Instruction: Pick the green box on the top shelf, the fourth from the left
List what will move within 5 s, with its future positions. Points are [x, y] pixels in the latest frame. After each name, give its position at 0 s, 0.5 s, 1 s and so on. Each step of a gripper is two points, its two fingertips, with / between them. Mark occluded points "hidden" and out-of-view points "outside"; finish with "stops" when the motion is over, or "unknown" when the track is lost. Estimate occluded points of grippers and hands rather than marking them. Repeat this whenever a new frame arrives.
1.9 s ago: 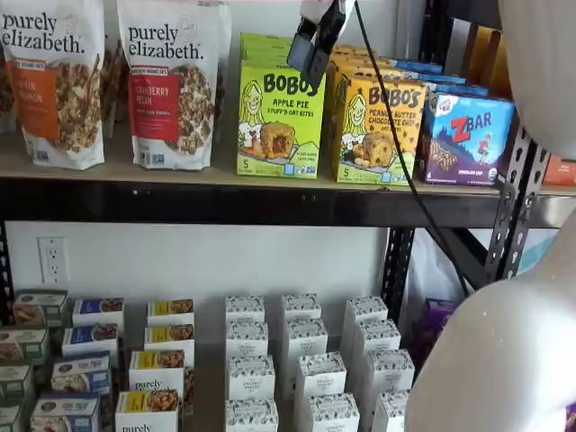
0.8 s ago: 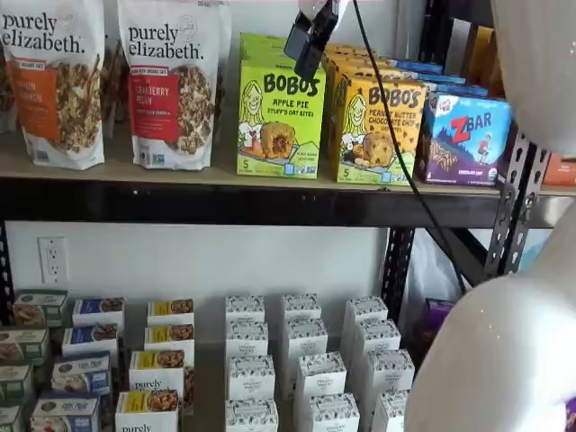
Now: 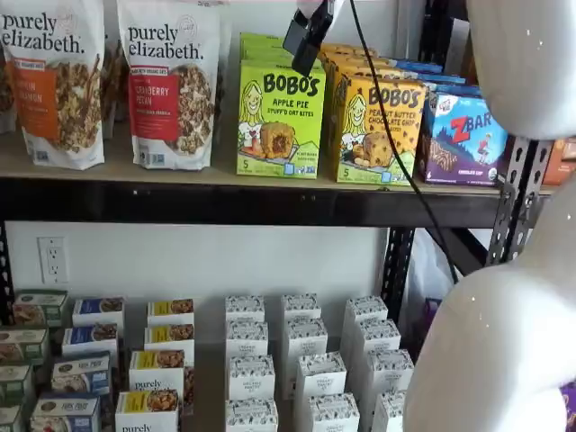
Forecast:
black two-finger gripper: [301, 72]/[290, 50] [300, 76]/[290, 53] [299, 85]/[289, 61] [299, 93]/[290, 63] [299, 101]/[291, 67] [299, 107]/[293, 72] stops

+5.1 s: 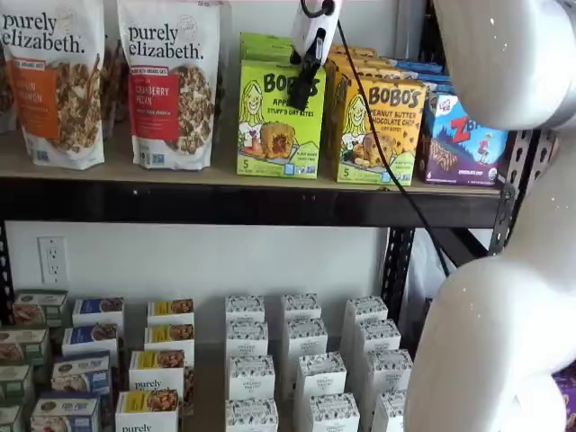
green Bobo's apple pie box: [281, 119] [281, 119] [281, 118] [281, 117] [281, 117] [282, 116] [282, 114] [282, 112] [285, 110] [293, 109] [307, 107]
black two-finger gripper: [296, 108]/[294, 77] [295, 108]/[295, 82] [294, 107]/[295, 88] [294, 107]/[295, 91] [295, 107]/[296, 92] [295, 103]/[296, 89] [295, 100]/[296, 86] [295, 97]/[296, 83] [299, 94]/[300, 79] [308, 93]/[307, 79] [322, 92]/[320, 77]

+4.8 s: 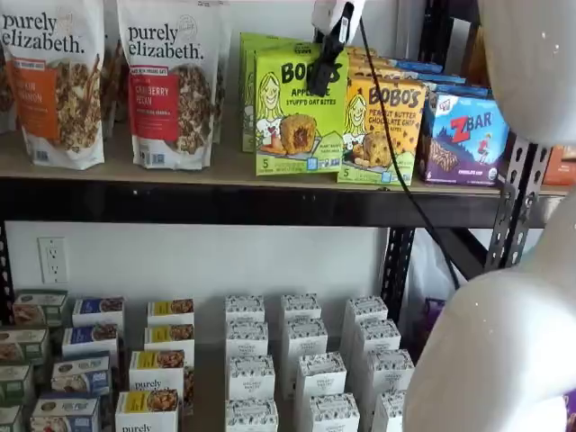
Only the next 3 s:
green Bobo's apple pie box: [301, 109] [315, 105] [330, 105] [345, 109] [359, 119] [372, 130] [385, 142]
black two-finger gripper: [316, 94]/[314, 79] [331, 89]/[328, 75] [346, 88]/[343, 74] [363, 92]/[358, 78] [378, 101]/[373, 87] [393, 113]/[387, 97] [407, 124]/[401, 108]

